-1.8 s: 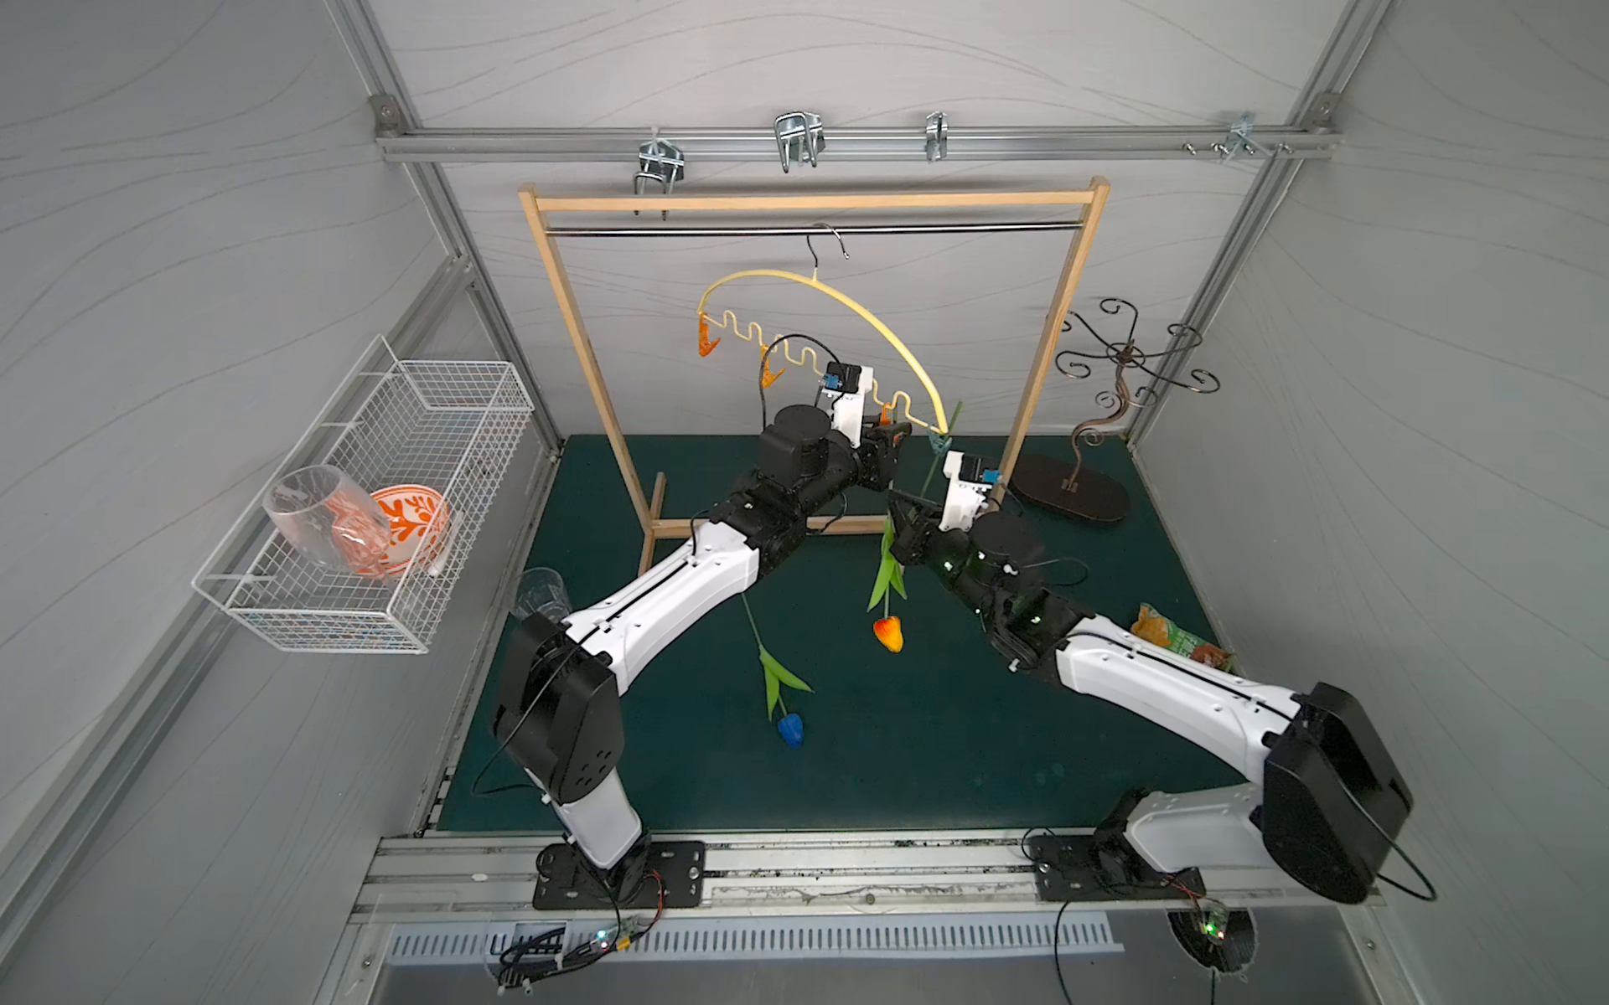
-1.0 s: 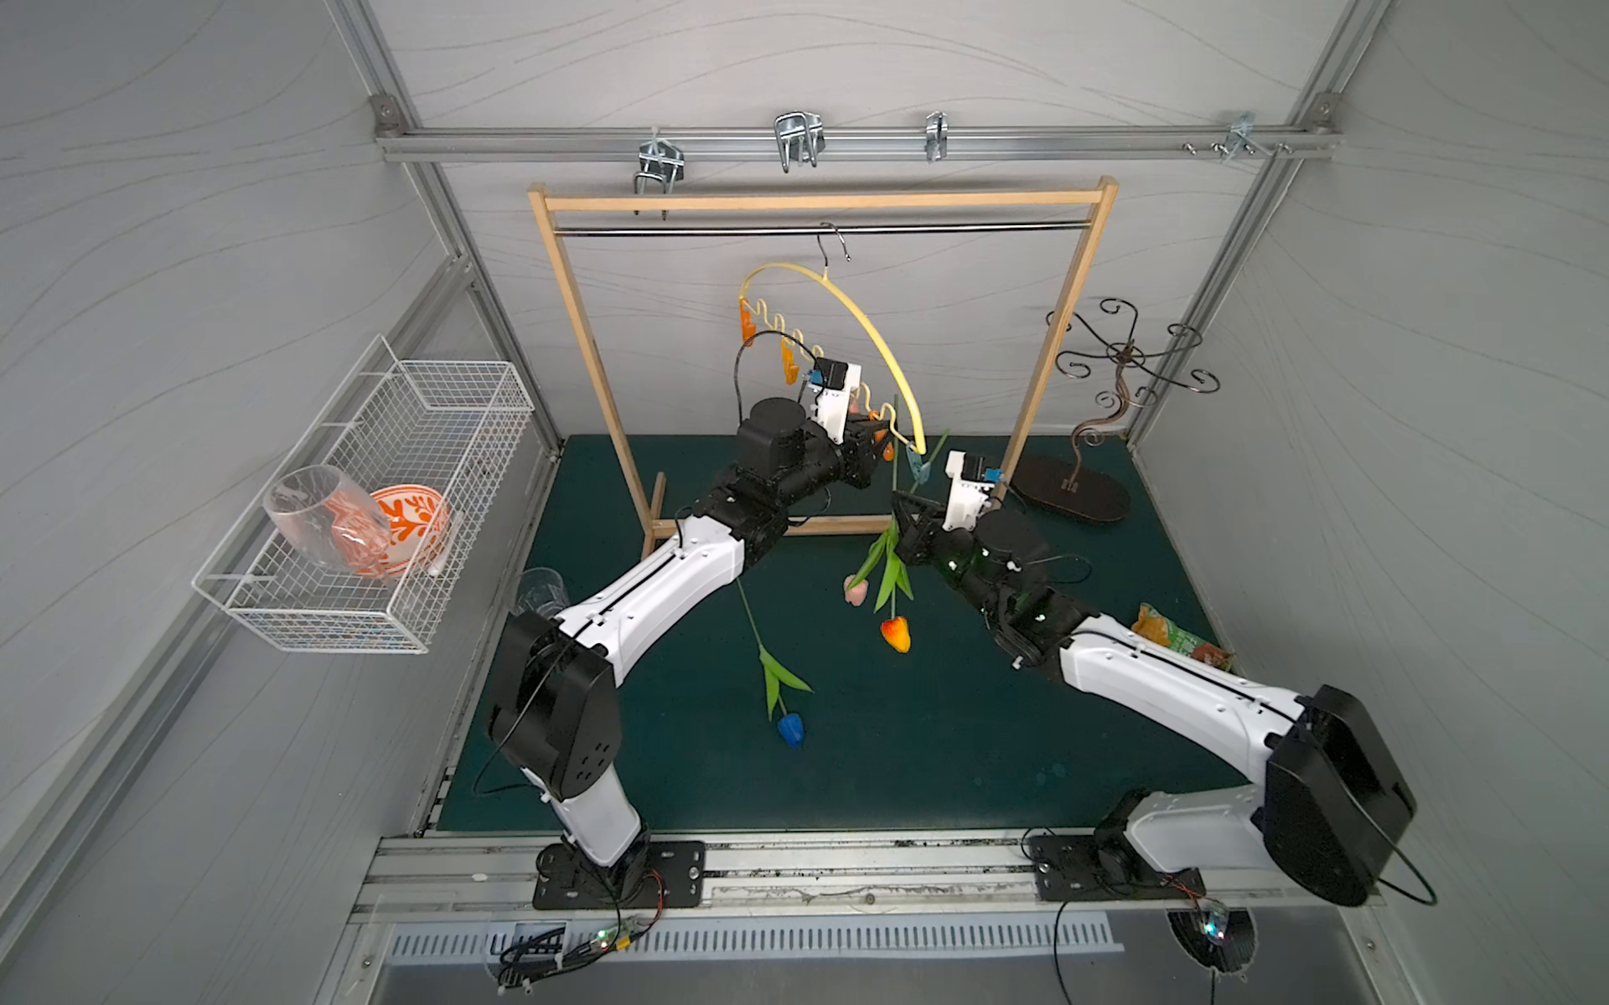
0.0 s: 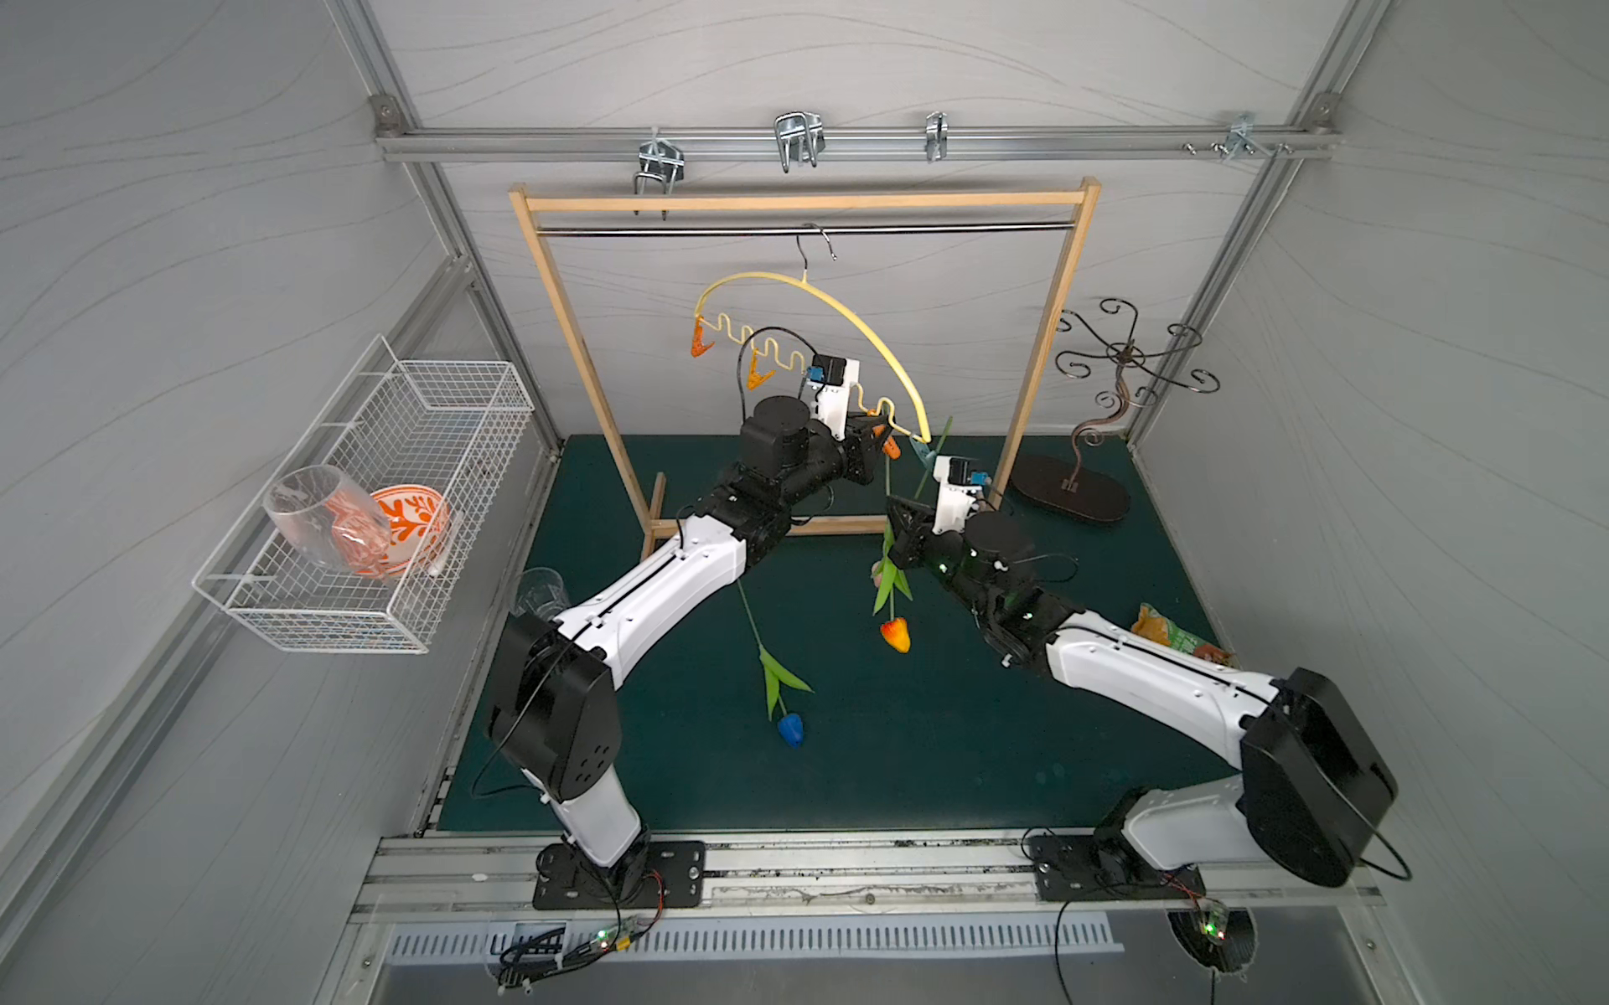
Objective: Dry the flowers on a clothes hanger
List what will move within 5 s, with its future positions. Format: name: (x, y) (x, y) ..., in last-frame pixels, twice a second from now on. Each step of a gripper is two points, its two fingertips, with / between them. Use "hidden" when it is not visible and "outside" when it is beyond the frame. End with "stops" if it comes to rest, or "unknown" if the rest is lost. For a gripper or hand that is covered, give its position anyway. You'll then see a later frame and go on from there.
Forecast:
orange tulip: (890, 568) (895, 571) (895, 575) (894, 574) (892, 573) (887, 569) (848, 515) (862, 475) (862, 523) (861, 495) (851, 509)
left gripper: (882, 420)/(893, 427) (880, 420)/(890, 427) (885, 422)/(895, 430) (883, 422)/(894, 430) (882, 422)/(893, 430) (882, 419)/(895, 429) (876, 407)/(898, 425) (844, 456)/(862, 471) (754, 549)/(776, 571) (702, 636)/(722, 656) (671, 639)/(691, 659)
right gripper: (888, 502)/(893, 497) (892, 505)/(897, 500) (890, 507)/(895, 502) (889, 506)/(894, 501) (887, 505)/(892, 500) (884, 502)/(890, 497) (878, 502)/(898, 489) (887, 495)/(908, 484) (919, 528)/(945, 514) (886, 686)/(904, 660) (772, 669)/(781, 642)

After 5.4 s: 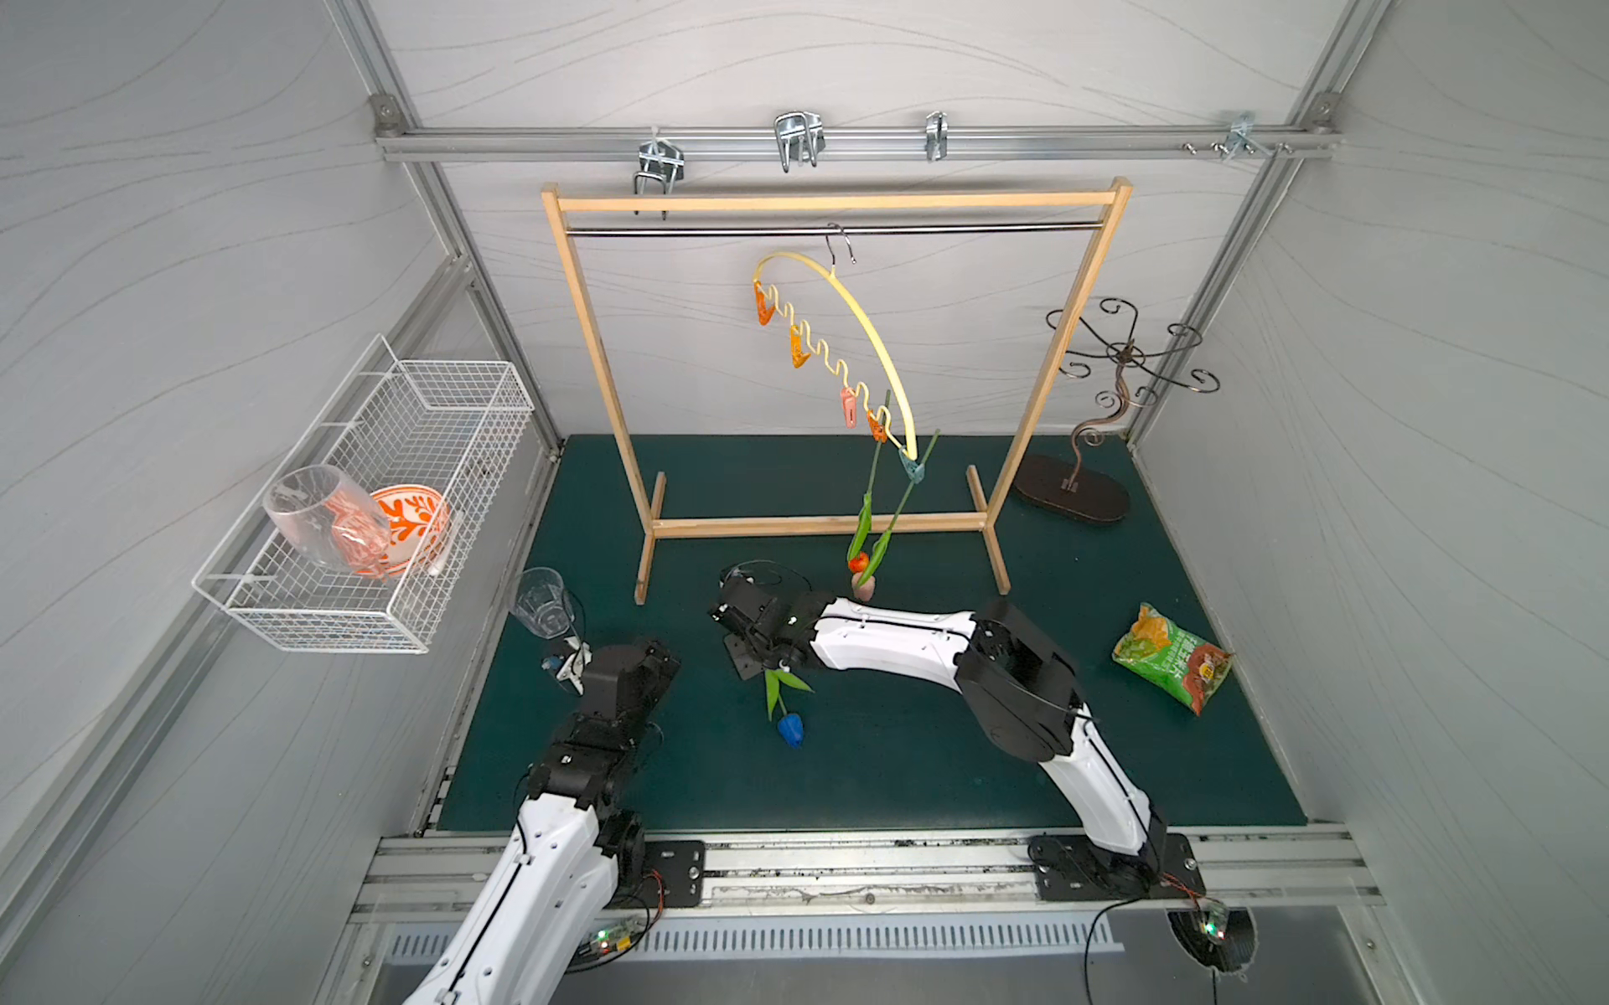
pale pink tulip: (888, 533) (877, 535) (886, 531) (889, 524) (894, 527) (895, 528) (906, 522) (924, 508) (907, 521) (894, 528) (893, 529)
blue tulip: (772, 671) (772, 671) (772, 652) (818, 608) (858, 586) (883, 575) (897, 573) stops
left gripper: (661, 643)/(679, 663) (664, 646)/(684, 666) (668, 637)/(688, 660) (697, 622)/(715, 644) (784, 538)/(794, 556) (831, 459)/(839, 473) (853, 424)/(861, 436) (867, 414)/(875, 424) (865, 409)/(875, 419) (862, 405)/(875, 415) (857, 398)/(872, 410)
right gripper: (732, 631)/(759, 618) (749, 626)/(757, 623) (743, 607)/(750, 604) (800, 567)/(807, 562) (847, 544)/(854, 539) (873, 527)/(881, 522) (887, 520)/(895, 515) stops

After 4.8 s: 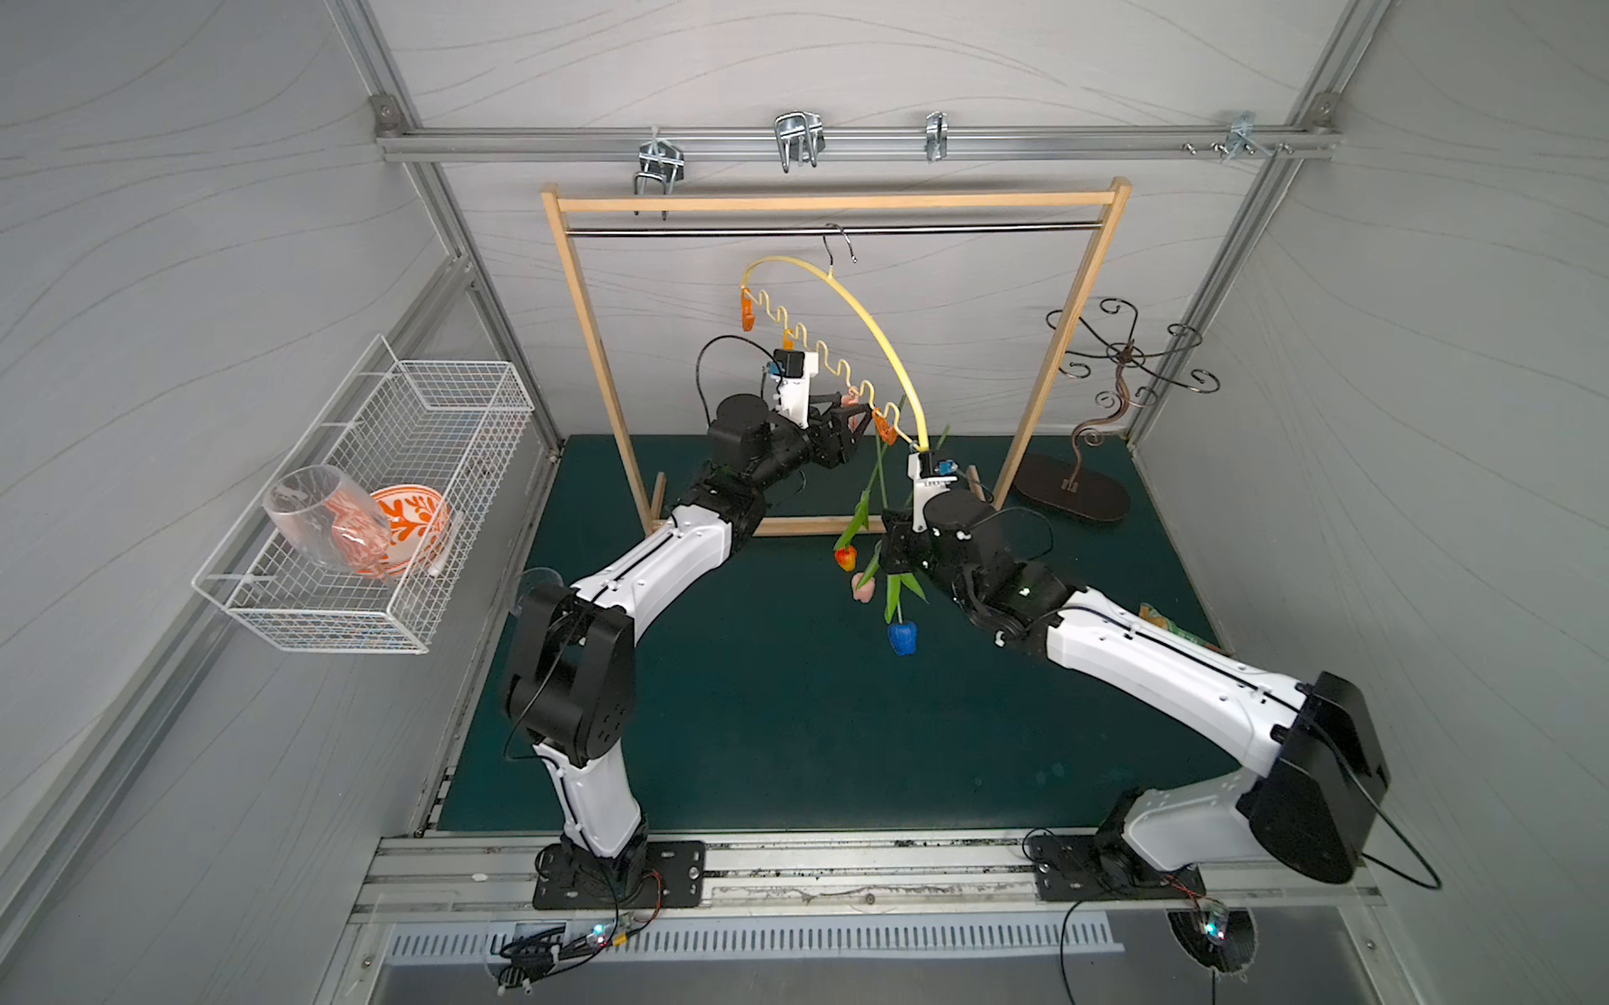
yellow clip hanger: (837, 349) (835, 349) (834, 349) (825, 347) (811, 347) stops
blue tulip: (895, 570) (895, 568) (891, 566) (885, 568) (876, 564) (863, 558) (854, 552) (849, 546) (830, 530) (818, 499) (831, 488)
left gripper: (860, 402)/(875, 412) (855, 394)/(870, 407) (852, 397)/(867, 407) (848, 394)/(861, 404) (842, 392)/(853, 401) (840, 392)/(849, 399) (840, 392)/(847, 399) (839, 391)/(847, 398) (838, 391)/(850, 399) (841, 395)/(856, 406) (822, 417)/(835, 434)
right gripper: (882, 518)/(890, 513) (882, 515)/(890, 510) (879, 513)/(887, 508) (872, 518)/(880, 513) (866, 515)/(874, 510) (857, 510)/(864, 505) (849, 502)/(857, 497) (843, 494)/(850, 489) (836, 491)/(850, 484) (834, 492)/(855, 482) (843, 506)/(864, 495)

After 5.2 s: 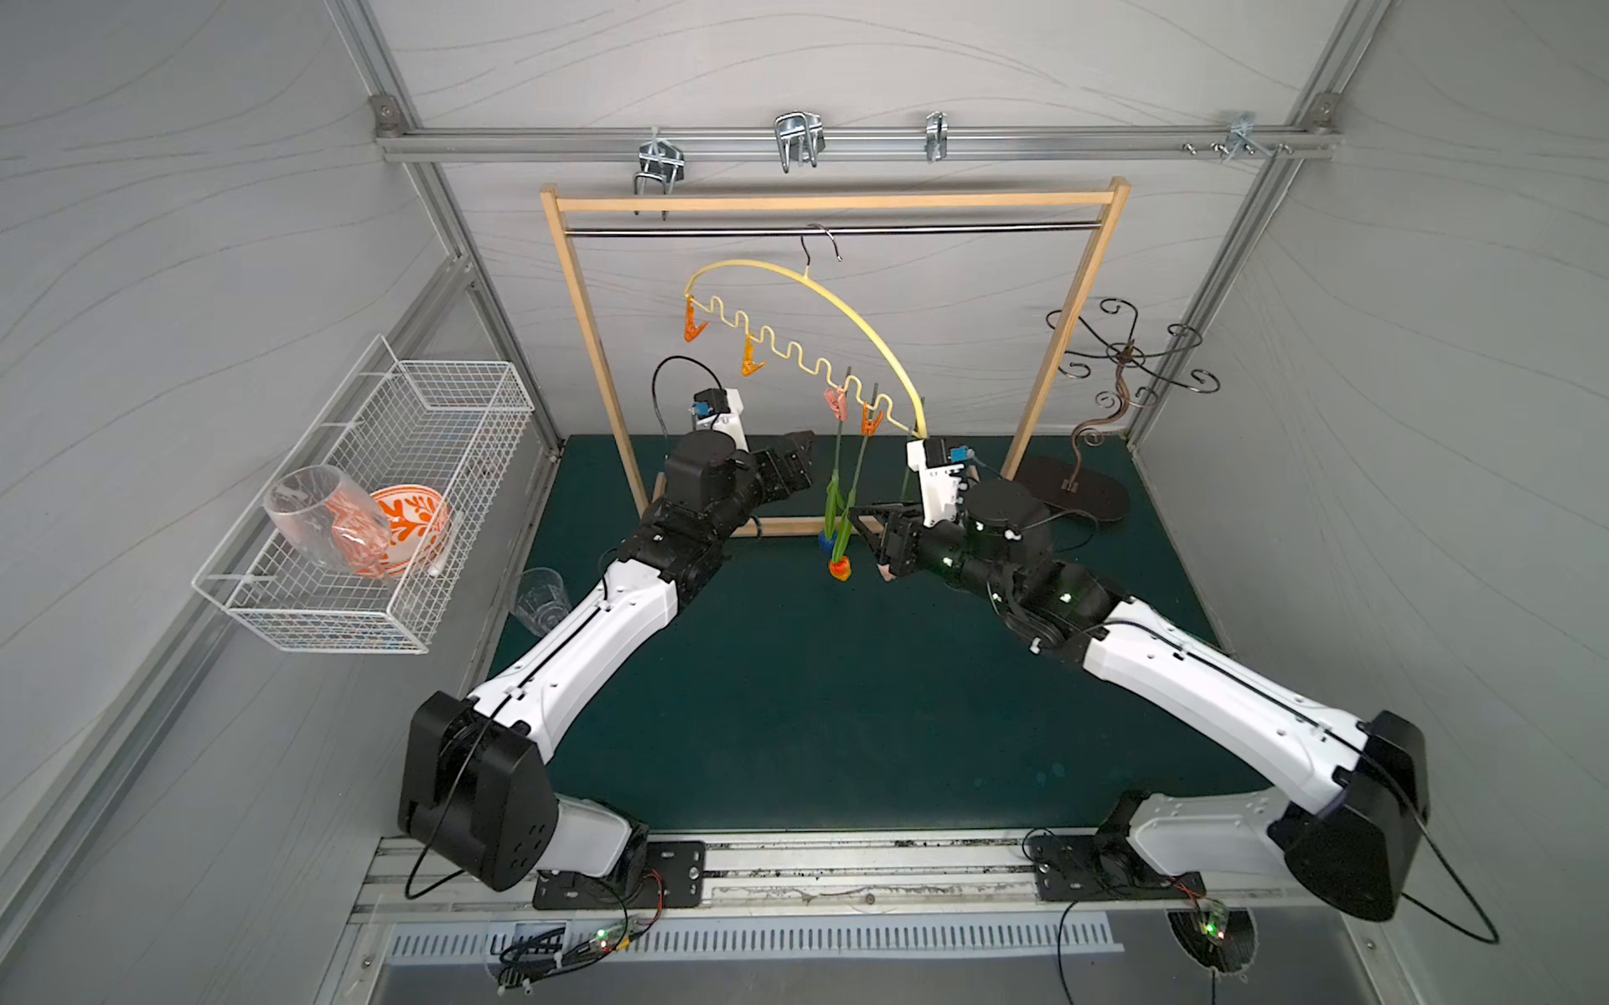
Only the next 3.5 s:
left gripper: (804, 432)/(814, 455) (731, 548)/(749, 574) (652, 593)/(713, 596) (581, 634)/(681, 616) (591, 604)/(687, 589) stops
right gripper: (847, 518)/(870, 505) (909, 554)/(929, 539) (963, 567)/(985, 554) (1010, 582)/(1036, 570) stops

